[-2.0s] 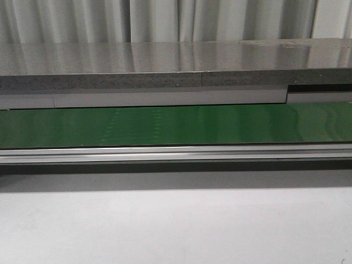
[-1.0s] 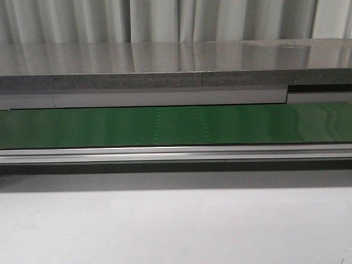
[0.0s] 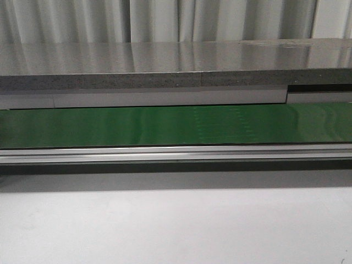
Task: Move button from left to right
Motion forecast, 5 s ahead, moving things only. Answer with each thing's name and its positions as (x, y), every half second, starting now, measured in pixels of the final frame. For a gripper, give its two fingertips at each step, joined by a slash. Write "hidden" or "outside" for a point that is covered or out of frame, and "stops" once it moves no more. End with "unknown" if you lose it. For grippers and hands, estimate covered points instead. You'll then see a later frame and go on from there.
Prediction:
black push button with yellow cap: hidden (2, 113) (13, 116) (32, 116) (54, 115) (78, 114) (103, 114) (130, 113) (154, 112) (178, 112) (204, 112)

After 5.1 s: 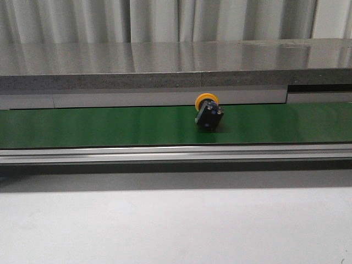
black push button with yellow cap: (209, 112) (235, 112) (261, 111) (287, 111) (293, 109) (311, 47) hidden hidden hidden hidden hidden
robot's right gripper: outside outside (302, 63)/(344, 78) (282, 90)/(320, 101) (289, 114)/(307, 119) (305, 55)/(322, 58) outside outside outside outside outside

